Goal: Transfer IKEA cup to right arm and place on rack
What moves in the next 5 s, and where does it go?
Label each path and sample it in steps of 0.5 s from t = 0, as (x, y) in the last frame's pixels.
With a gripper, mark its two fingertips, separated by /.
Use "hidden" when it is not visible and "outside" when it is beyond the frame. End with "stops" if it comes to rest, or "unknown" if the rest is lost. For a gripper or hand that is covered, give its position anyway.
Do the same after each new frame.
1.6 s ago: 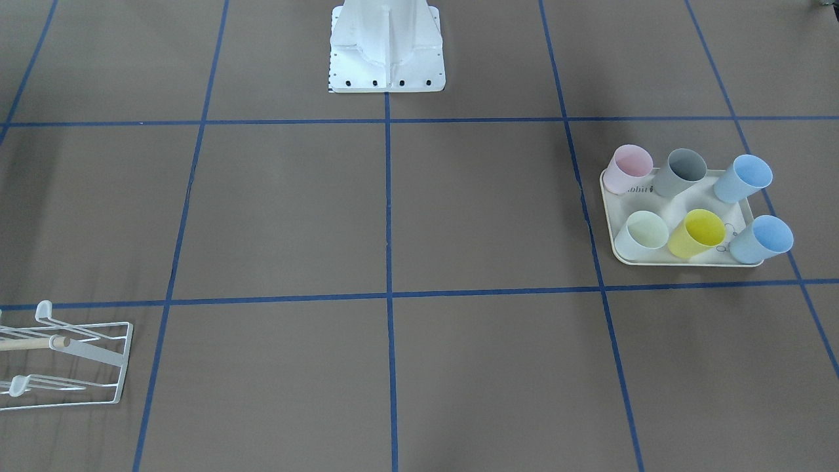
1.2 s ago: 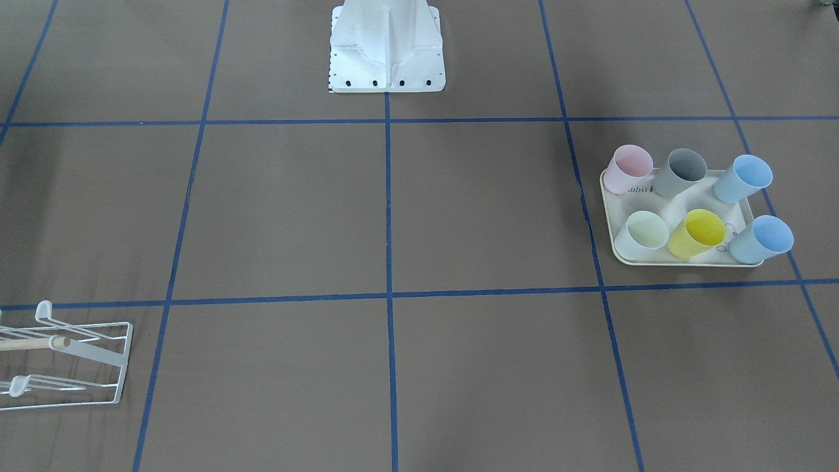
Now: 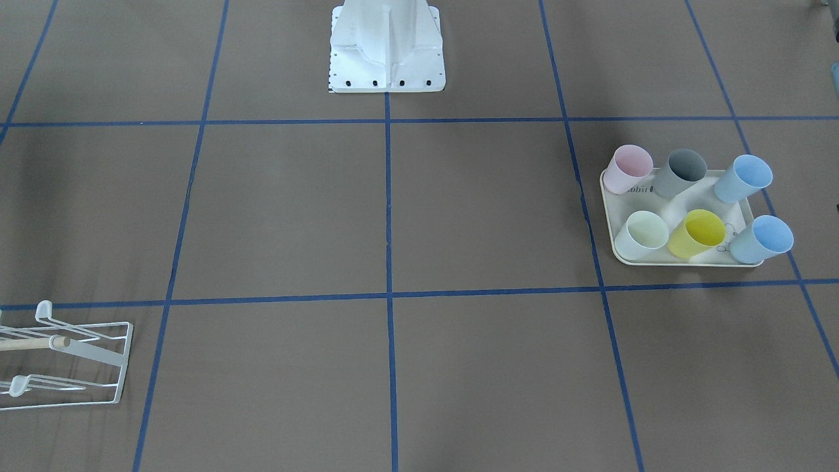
light blue cup: (762, 240) (762, 240) (762, 240) (762, 240) (762, 240) (773, 239) (803, 237) (832, 235) hidden hidden hidden
robot's left gripper: outside outside/(807, 224) (813, 236)/(772, 223) (798, 238)/(769, 229) (796, 242)/(776, 236) (784, 241)/(780, 240) (794, 233)/(793, 232) outside outside outside (739, 238)/(739, 238)
robot's right gripper: outside outside outside outside outside outside outside outside outside (44, 246)/outside (194, 225)/(145, 245)

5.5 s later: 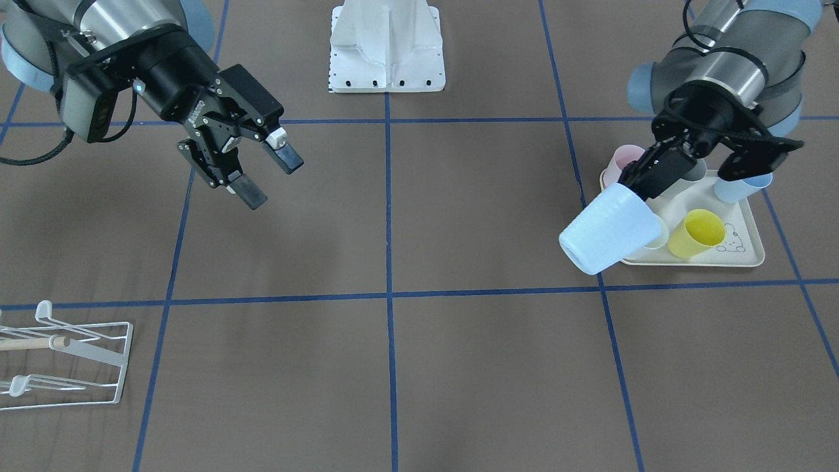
light blue cup: (610, 229) (537, 193) (481, 171) (439, 161) (399, 144) (378, 134) (363, 132) (334, 142) (305, 153) (240, 176) (100, 226)
robot's left gripper: (610, 223)/(611, 223) (533, 185)/(534, 185) (463, 165)/(464, 165) (433, 159)/(434, 159) (392, 141)/(393, 141) (374, 131)/(375, 131) (370, 128)/(371, 128) (366, 124)/(372, 123) (364, 120)/(394, 113) (381, 117)/(407, 93) (440, 137)/(448, 101)
robot's right gripper: (297, 171)/(264, 205) (323, 133)/(299, 177) (351, 113)/(332, 161) (361, 112)/(342, 158) (365, 121)/(345, 164) (370, 117)/(350, 160) (371, 118)/(352, 160) (371, 131)/(359, 160) (352, 139)/(341, 169) (213, 182)/(210, 211) (40, 241)/(31, 261)

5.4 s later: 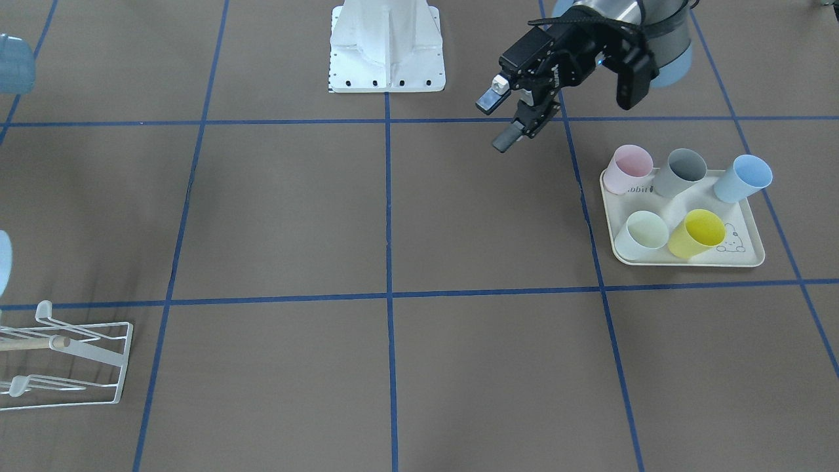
light blue cup: (0, 262) hidden hidden hidden hidden hidden hidden hidden hidden hidden (1, 320)
robot's left gripper: (495, 148)/(481, 112) (622, 157)/(585, 133) (707, 162)/(661, 145) (719, 164)/(672, 147) stops

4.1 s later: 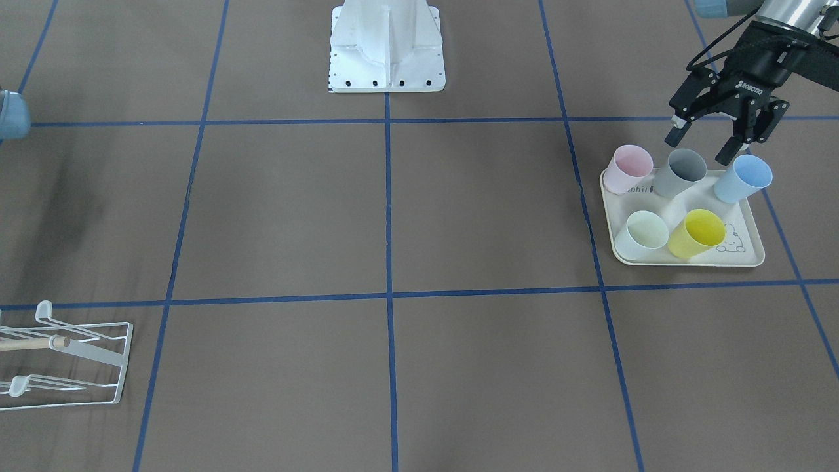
yellow cup: (697, 233) (697, 233) (697, 233) (697, 233) (697, 233) (697, 233) (697, 233) (697, 233) (696, 233) (694, 233) (720, 234)
robot's left gripper: (719, 162)/(671, 145) (719, 162)/(672, 145) (721, 166)/(672, 151) (745, 183)/(691, 170) (763, 216)/(710, 201) (766, 232)/(714, 217) (760, 235)/(716, 222) (752, 235)/(709, 222) (738, 235)/(696, 221) (724, 236)/(702, 229) (735, 234)/(734, 233)
robot's right gripper: outside outside outside outside outside (25, 231)/outside (31, 232)/outside stops

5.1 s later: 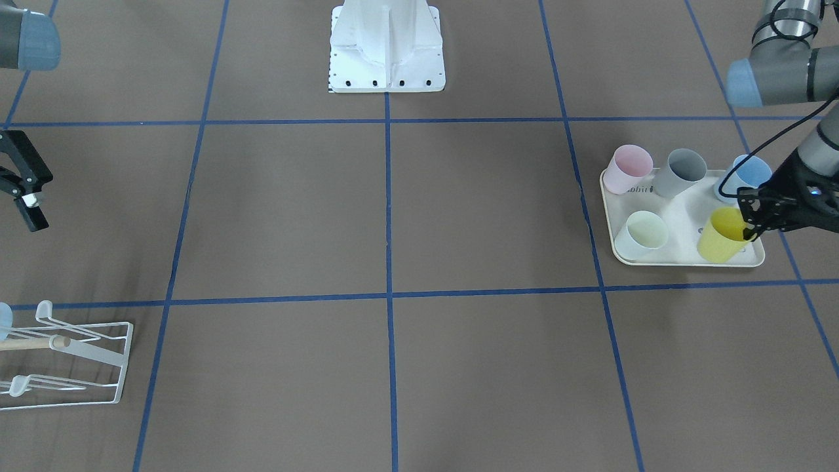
yellow cup: (725, 235) (770, 263) (779, 285) (687, 283) (617, 228) (546, 174) (482, 127) (442, 106) (412, 93) (393, 87) (378, 82)
robot's left gripper: (746, 235)/(745, 235) (838, 257)/(837, 257) (813, 274)/(812, 274) (696, 269)/(695, 269) (592, 196)/(593, 196) (538, 156)/(539, 155) (472, 128)/(472, 127) (432, 106)/(433, 105) (404, 93)/(405, 93) (386, 86)/(386, 85) (375, 85)/(376, 84)
robot's right gripper: (36, 232)/outside (52, 233)/outside (84, 235)/(12, 262) (130, 238)/(68, 265) (245, 200)/(201, 233) (332, 130)/(306, 174) (368, 87)/(353, 140) (374, 77)/(362, 131) (374, 75)/(365, 128) (378, 75)/(369, 126) (382, 75)/(372, 125)

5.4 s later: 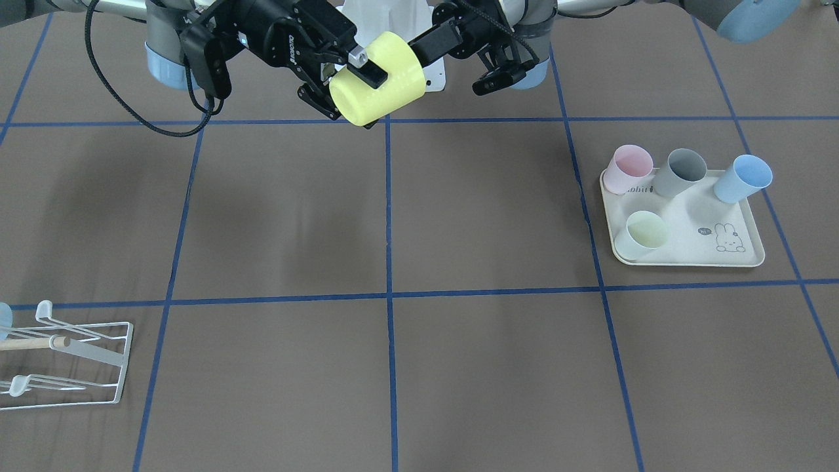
yellow cup: (379, 80) (372, 83) (321, 100) (241, 138) (119, 210) (5, 275) hidden hidden (1, 302) stops
robot's left gripper: (375, 83)/(376, 82) (373, 85)/(381, 78) (376, 86)/(400, 59) (406, 85)/(426, 49) (468, 88)/(480, 45) (557, 125)/(556, 87) (635, 151)/(615, 126) (688, 159)/(658, 140) (692, 161)/(661, 142) stops
robot's right gripper: (383, 83)/(375, 125) (383, 89)/(375, 126) (355, 98)/(350, 138) (206, 149)/(211, 193) (68, 241)/(48, 265) outside outside outside outside outside outside

